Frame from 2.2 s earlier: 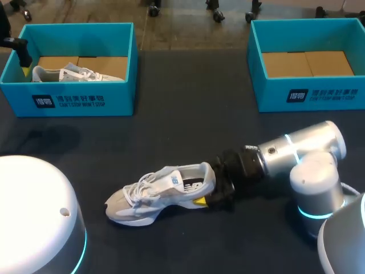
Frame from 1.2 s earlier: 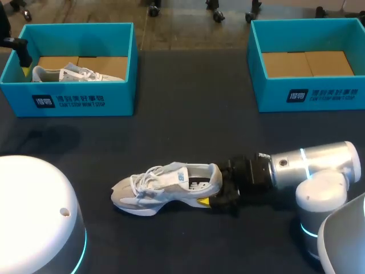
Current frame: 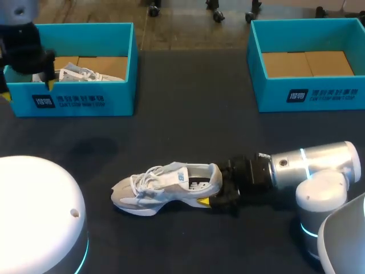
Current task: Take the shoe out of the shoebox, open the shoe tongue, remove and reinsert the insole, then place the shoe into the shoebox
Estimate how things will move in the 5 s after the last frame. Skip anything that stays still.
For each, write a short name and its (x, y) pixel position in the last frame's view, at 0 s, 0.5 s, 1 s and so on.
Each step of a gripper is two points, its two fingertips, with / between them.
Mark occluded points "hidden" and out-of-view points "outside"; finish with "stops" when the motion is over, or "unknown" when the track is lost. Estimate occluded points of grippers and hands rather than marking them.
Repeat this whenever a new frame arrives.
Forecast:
robot's left gripper: (46, 90)/(11, 100) (56, 87)/(31, 103) (84, 115)/(77, 133) (86, 127)/(96, 141) (111, 158)/(138, 167) (114, 163)/(149, 162) (132, 173)/(167, 165) (151, 173)/(184, 168) (163, 173)/(195, 171) (156, 178)/(187, 179) (150, 177)/(180, 181)

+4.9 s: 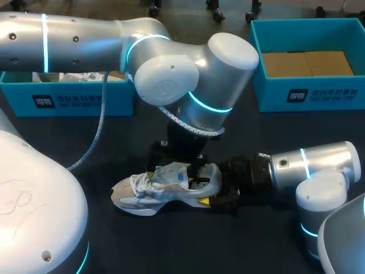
robot's left gripper: (151, 178)/(181, 182) (155, 175)/(179, 179) (161, 174)/(170, 174) (156, 170)/(157, 170) (128, 174)/(130, 174) (120, 187)/(121, 186) (114, 183)/(122, 181) (107, 167)/(136, 161) (122, 148)/(148, 153) (149, 134)/(156, 141) (167, 134)/(167, 134)

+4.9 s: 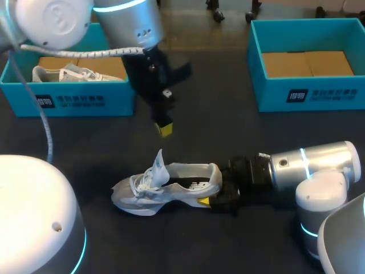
robot's left gripper: (166, 134)/(166, 135) (180, 149)/(180, 150) (183, 164)/(183, 165) (191, 172)/(191, 172) (193, 176)/(193, 176) (192, 180)/(192, 181) (185, 185)/(185, 186) (185, 188)/(185, 189) (183, 192)/(182, 192) (181, 195)/(181, 195) (179, 196)/(179, 196)

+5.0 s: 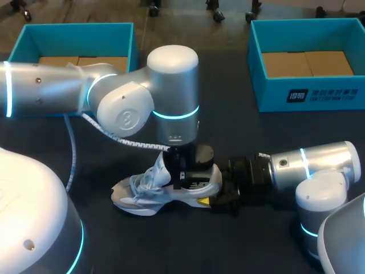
blue and black insole: (168, 190) (168, 190) (168, 190) (167, 186) (165, 181) (167, 179) (177, 177) (183, 176) stops
robot's left gripper: (179, 196)/(179, 196) (178, 188)/(178, 199) (177, 183)/(177, 192) (177, 182)/(177, 185) (172, 177)/(172, 179) (172, 173)/(172, 175) (185, 174)/(185, 176) (192, 164)/(197, 180) (187, 162)/(195, 190) (188, 169)/(194, 186) (194, 172)/(198, 182)

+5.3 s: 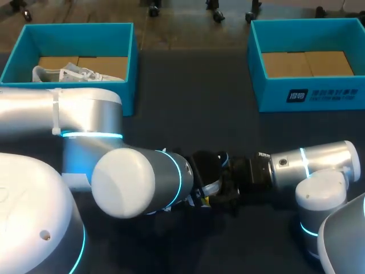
blue and black insole: (185, 176) (188, 175) (190, 174) (191, 174) (191, 174) (194, 171) (199, 167) (203, 161) (207, 148) (210, 140) (207, 128)
robot's left gripper: (201, 176)/(201, 177) (203, 169)/(203, 170) (199, 161)/(202, 171) (192, 167)/(198, 181) (194, 169)/(200, 183) (196, 170)/(200, 176) (203, 172)/(203, 173) (210, 156)/(211, 157) (222, 147)/(222, 148) (215, 135)/(215, 136) (220, 118)/(220, 119)

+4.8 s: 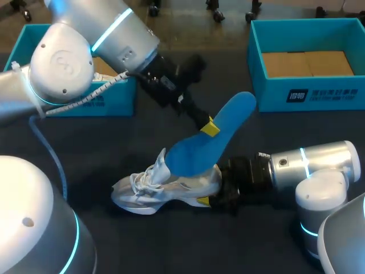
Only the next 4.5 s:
blue and black insole: (209, 138) (203, 113) (196, 89) (190, 64) (180, 65) (170, 50) (170, 61) (164, 70) (161, 72) (160, 73)
robot's left gripper: (215, 134)/(215, 134) (214, 104)/(214, 105) (209, 106)/(209, 107) (193, 56)/(193, 56) (181, 56)/(180, 56) (169, 32)/(169, 32) (168, 33)/(168, 33) (163, 57)/(163, 57) (159, 63)/(159, 63) (159, 63)/(159, 63)
robot's right gripper: (197, 200)/(196, 176) (197, 200)/(196, 176) (197, 200)/(196, 176) (197, 200)/(196, 176) (197, 200)/(196, 176) (197, 200)/(196, 176) (197, 200)/(196, 176) (197, 200)/(196, 176) (198, 200)/(198, 176) (210, 201)/(209, 174)

